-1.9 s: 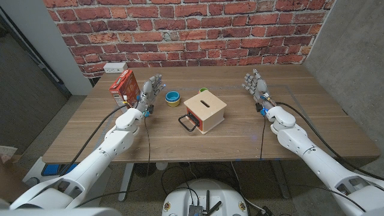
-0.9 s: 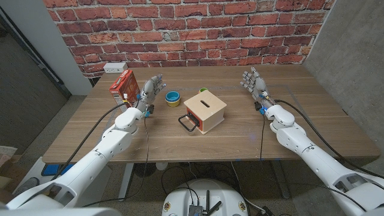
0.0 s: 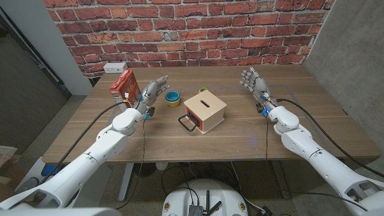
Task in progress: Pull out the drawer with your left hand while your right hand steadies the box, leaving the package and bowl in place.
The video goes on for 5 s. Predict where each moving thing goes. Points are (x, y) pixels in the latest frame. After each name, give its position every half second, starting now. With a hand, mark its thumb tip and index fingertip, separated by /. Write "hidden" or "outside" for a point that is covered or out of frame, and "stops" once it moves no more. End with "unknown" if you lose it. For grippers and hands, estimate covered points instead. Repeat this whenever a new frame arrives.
left robot hand: (163, 80)/(167, 76) (164, 81)/(167, 77) (167, 83)/(170, 79) (168, 88)/(172, 82) (169, 93)/(174, 85) (172, 99)/(177, 91) (173, 107)/(180, 98) (173, 115)/(182, 105) (173, 121)/(184, 111) (171, 127)/(186, 115) (171, 131)/(187, 118)

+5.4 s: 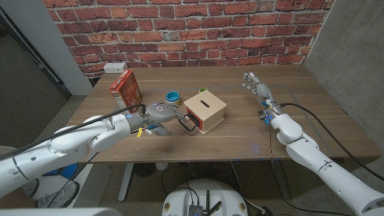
left robot hand: (172, 134)/(188, 119) (175, 136)/(190, 121) (177, 137)/(191, 122) (178, 138)/(191, 123) (179, 138)/(191, 123) (180, 138)/(191, 123) stops
right robot hand: (253, 78)/(250, 73) (253, 78)/(250, 73) (253, 79)/(250, 73) (253, 78)/(250, 73) (253, 78)/(250, 73) (252, 78)/(249, 73) (250, 78)/(246, 73) (246, 79)/(242, 74) (235, 82)/(231, 78) (225, 88)/(222, 82) (218, 95)/(217, 87)

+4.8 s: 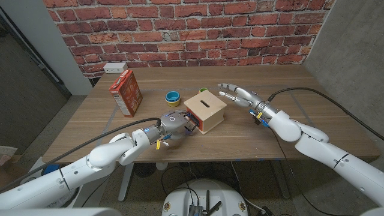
right robot hand: (220, 93)/(218, 85) (216, 98)/(215, 89) (214, 104)/(214, 93) (213, 107)/(213, 95) (212, 109)/(212, 97) (212, 110)/(212, 98) (212, 112)/(211, 100) stops

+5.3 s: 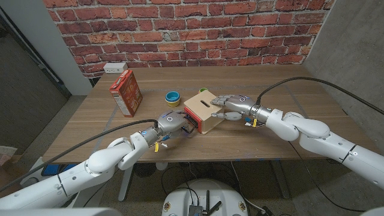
wooden drawer with red front and black handle: (200, 115) (199, 116) (198, 116) (197, 117) (196, 118) (196, 118) (195, 119) (194, 120) (193, 121) stops
left robot hand: (179, 134)/(189, 124) (178, 135)/(188, 125) (177, 137)/(186, 126) (176, 138)/(185, 127) (175, 138)/(185, 128) (175, 139)/(184, 129) (174, 140)/(184, 130) (173, 141)/(182, 131) (172, 142)/(181, 132) (170, 144)/(180, 134) (172, 145)/(180, 135)

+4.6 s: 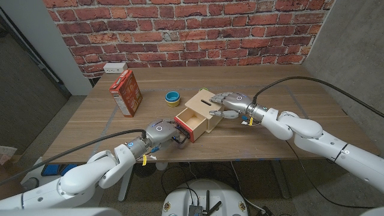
wooden drawer with red front and black handle: (191, 122) (191, 124) (191, 124) (189, 126) (187, 128) (185, 129) (182, 129) (179, 128) stops
left robot hand: (170, 144)/(180, 134) (172, 146)/(181, 136) (173, 148)/(182, 137) (171, 149)/(179, 139) (169, 151)/(177, 141) (168, 152)/(175, 142) (165, 152)/(172, 143) (163, 152)/(170, 142) stops

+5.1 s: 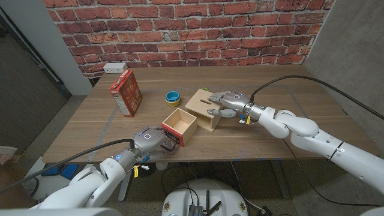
left robot hand: (164, 152)/(170, 140) (164, 152)/(170, 139) (163, 148)/(169, 138) (163, 142)/(167, 136) (163, 135)/(166, 131) (163, 125)/(165, 121) (163, 115)/(165, 110) (165, 105)/(166, 100) (167, 98)/(168, 92) (167, 93)/(166, 85) (165, 90)/(163, 81)
right robot hand: (207, 111)/(208, 99) (207, 110)/(208, 98) (207, 108)/(208, 96) (208, 104)/(209, 93) (209, 100)/(211, 90) (211, 96)/(214, 86) (215, 91)/(217, 81) (218, 86)/(221, 77) (220, 82)/(223, 74) (224, 77)/(226, 71) (226, 75)/(228, 70)

